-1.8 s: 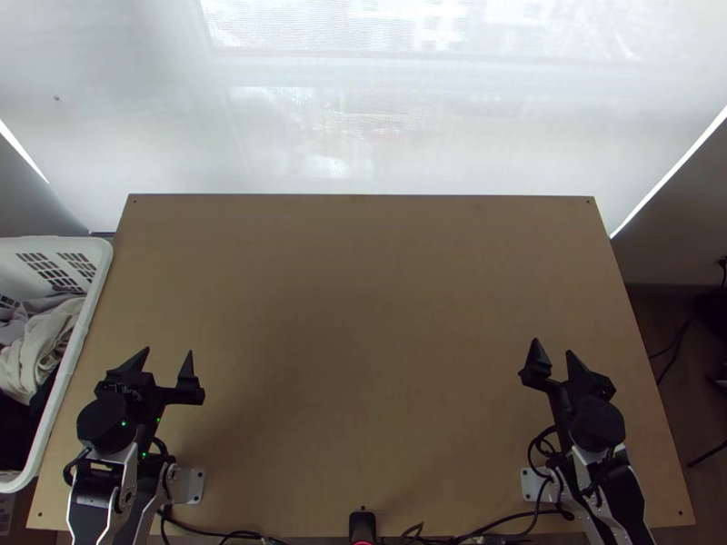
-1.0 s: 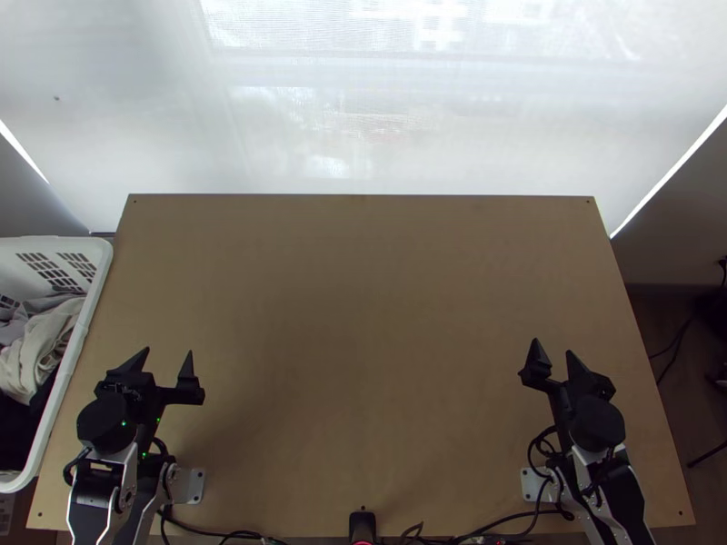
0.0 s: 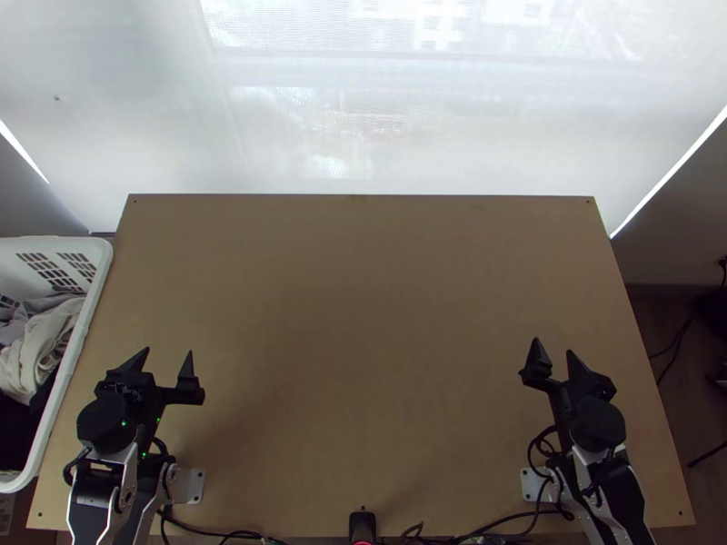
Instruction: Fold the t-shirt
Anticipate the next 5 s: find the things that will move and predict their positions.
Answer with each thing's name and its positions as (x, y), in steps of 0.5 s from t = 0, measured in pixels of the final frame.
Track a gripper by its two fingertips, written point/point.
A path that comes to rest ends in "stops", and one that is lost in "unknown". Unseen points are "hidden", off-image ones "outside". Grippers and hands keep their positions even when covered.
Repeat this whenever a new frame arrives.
beige t-shirt: (36, 347) (36, 347) (36, 347) (36, 347) (37, 346) (37, 346) (84, 323) (160, 286) (237, 249) (341, 259) (443, 299)
robot's left gripper: (150, 348)/(194, 353) (143, 349)/(188, 351) (71, 329)/(119, 316) (8, 320)/(51, 299) (8, 346)/(44, 323) (40, 336)/(40, 336) outside outside (153, 141)/(153, 141) (365, 192)/(365, 192) (471, 250)/(471, 250)
robot's right gripper: (532, 338)/(568, 351) (514, 320)/(561, 317) (464, 299)/(506, 282) (457, 272)/(501, 260) (460, 271)/(506, 259) (461, 274)/(507, 261) (464, 271)/(511, 259) (474, 276)/(523, 263) (493, 273)/(546, 259) (523, 267)/(578, 259) (529, 272)/(583, 265)

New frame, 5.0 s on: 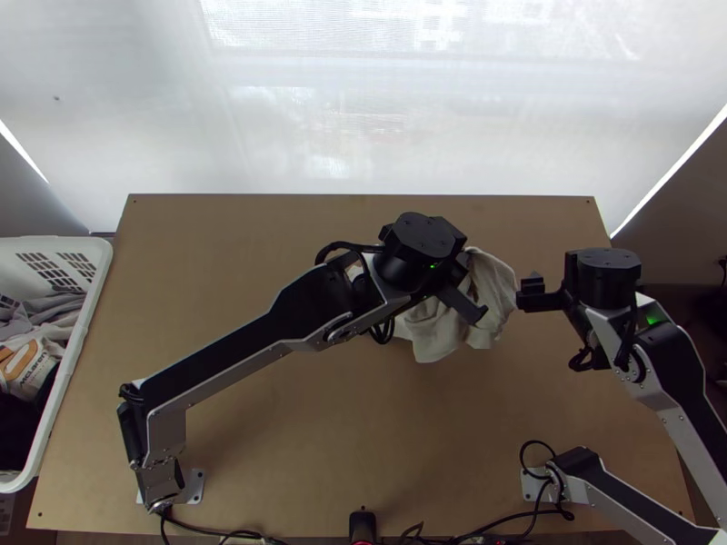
beige t-shirt: (443, 299) (420, 306) (399, 309) (395, 303) (393, 300) (369, 272) (338, 237) (292, 213) (186, 235) (131, 272) (227, 261)
robot's left gripper: (471, 250)/(471, 250) (383, 277)/(383, 277) (360, 253)/(360, 253) (361, 241)/(361, 241) (362, 239)/(362, 239) (335, 219)/(335, 219) (265, 180)/(265, 180) (175, 130)/(175, 130) outside outside (120, 183)/(120, 183)
robot's right gripper: (529, 272)/(583, 265) (500, 273)/(551, 266) (452, 321)/(495, 305) (417, 347)/(450, 326) (410, 343)/(419, 336) (431, 289)/(431, 289) (447, 207)/(448, 207) (432, 150)/(432, 150) (359, 137)/(359, 137) (275, 212)/(275, 211) (346, 225)/(346, 225)

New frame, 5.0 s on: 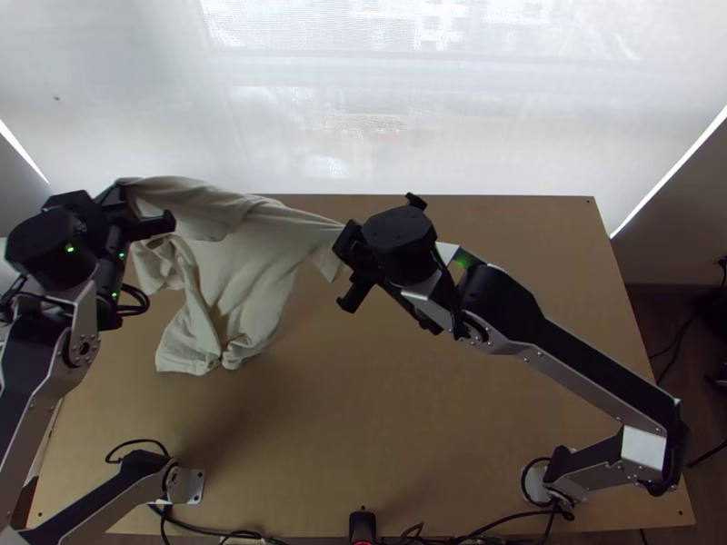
beige t-shirt: (227, 261) (309, 268) (352, 293) (359, 291) (360, 291) (361, 291) (374, 278) (386, 266) (384, 238) (368, 221) (391, 270)
robot's left gripper: (120, 183)/(120, 183) (252, 201)/(252, 201) (330, 240)/(365, 245) (336, 322)/(363, 347) (298, 357)/(321, 385) (298, 352)/(315, 373) (302, 342)/(302, 342) (276, 272)/(276, 272) (214, 205)/(214, 205) (112, 171)/(112, 171) (16, 185)/(16, 185)
robot's right gripper: (346, 225)/(346, 225) (440, 204)/(440, 204) (493, 243)/(493, 243) (509, 263)/(509, 263) (514, 262)/(514, 262) (514, 259)/(514, 259) (515, 257)/(515, 257) (525, 219)/(525, 219) (550, 161)/(550, 161) (602, 124)/(602, 124) (699, 132)/(699, 132)

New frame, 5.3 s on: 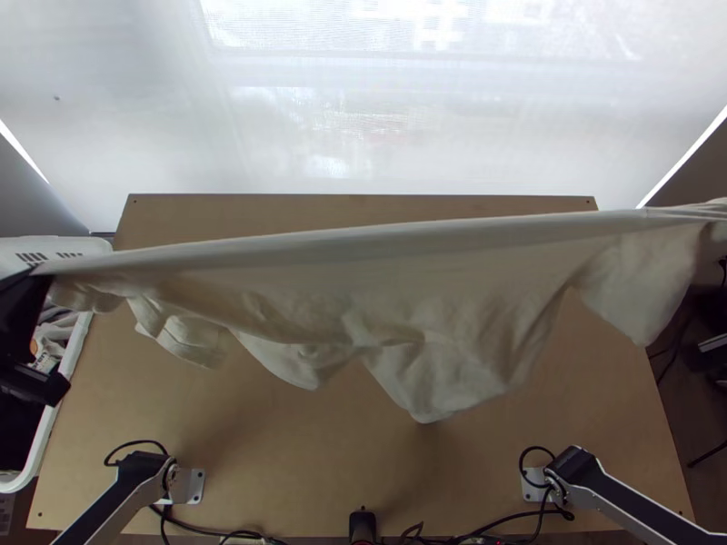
beige t-shirt: (407, 302) (402, 337) (379, 337) (367, 323) (362, 316) (359, 313) (359, 312) (359, 312) (358, 309) (355, 302) (353, 295)
robot's left gripper: (35, 255)/(35, 255) (178, 316)/(178, 316) (231, 282)/(231, 282) (242, 248)/(242, 248) (247, 240)/(247, 240) (241, 232)/(255, 233) (240, 235)/(258, 236) (244, 248)/(259, 249) (254, 238)/(254, 238) (243, 208)/(243, 208) (243, 184)/(243, 184)
robot's right gripper: outside (597, 226)/(597, 226) (477, 207)/(477, 207) (453, 189)/(453, 189) (441, 190)/(441, 190) (434, 192)/(434, 192) (433, 194)/(433, 194) (432, 192)/(432, 192) (433, 190)/(433, 190) (431, 181)/(431, 181) (432, 173)/(432, 173)

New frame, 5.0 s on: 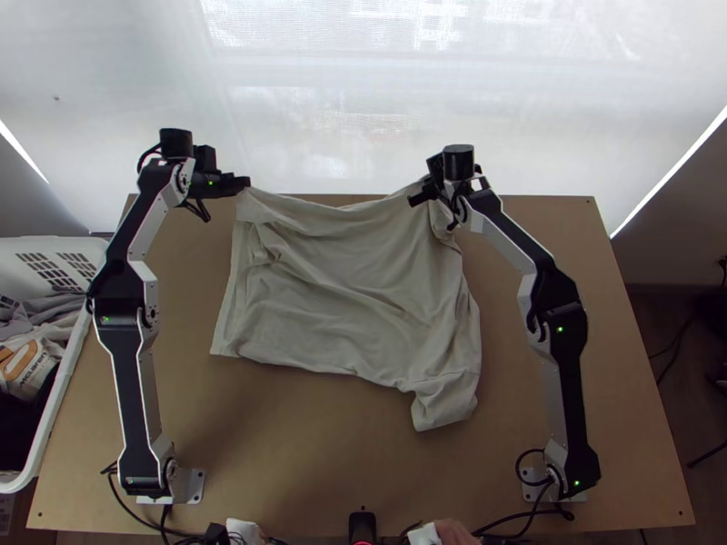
robot's left gripper: (242, 185)/(242, 185) (248, 188)/(248, 188) (246, 185)/(246, 185) (238, 210)/(261, 206) (218, 281)/(244, 282) (206, 328)/(231, 333) (216, 345)/(223, 346) (216, 343)/(216, 343) (213, 340)/(213, 340) (212, 341)/(212, 341) (203, 347)/(203, 347)
robot's right gripper: (432, 173)/(432, 173) (432, 175)/(432, 175) (439, 175)/(439, 175) (421, 188)/(451, 174) (432, 203)/(470, 186) (433, 253)/(471, 230) (440, 278)/(477, 253) (426, 355)/(454, 320) (444, 438)/(458, 396) (441, 415)/(446, 404) (454, 363)/(454, 363)

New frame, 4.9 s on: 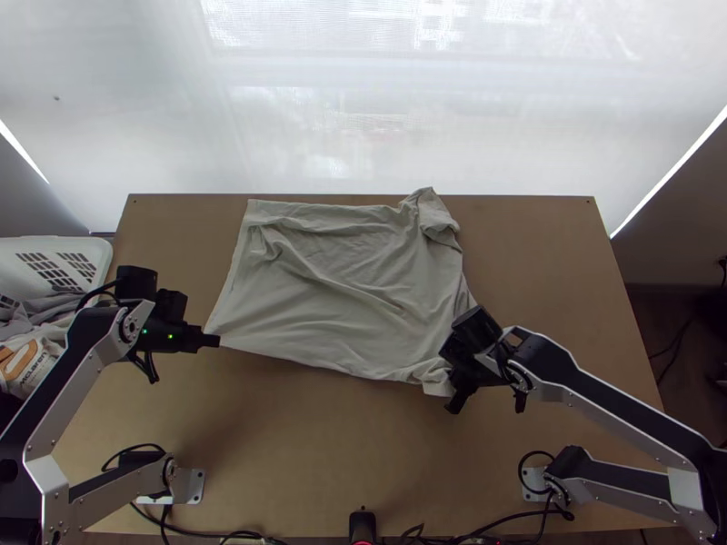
beige t-shirt: (350, 292) (346, 298) (342, 319) (344, 342) stops
robot's left gripper: (205, 343)/(205, 343) (194, 373)/(194, 373) (187, 398)/(187, 398) (188, 425)/(188, 425) (176, 400)/(197, 411) (179, 286)/(203, 287) (215, 248)/(236, 247) (221, 246)/(239, 246) (218, 247)/(236, 247) (218, 252)/(237, 252) (231, 251)/(231, 251)
robot's right gripper: (450, 373)/(450, 373) (468, 363)/(468, 363) (481, 420)/(481, 420) (487, 463)/(487, 463) (479, 483)/(488, 441) (452, 387)/(471, 351) (432, 337)/(455, 308) (430, 328)/(454, 300) (432, 329)/(456, 301) (433, 329)/(457, 301) (429, 322)/(454, 295)

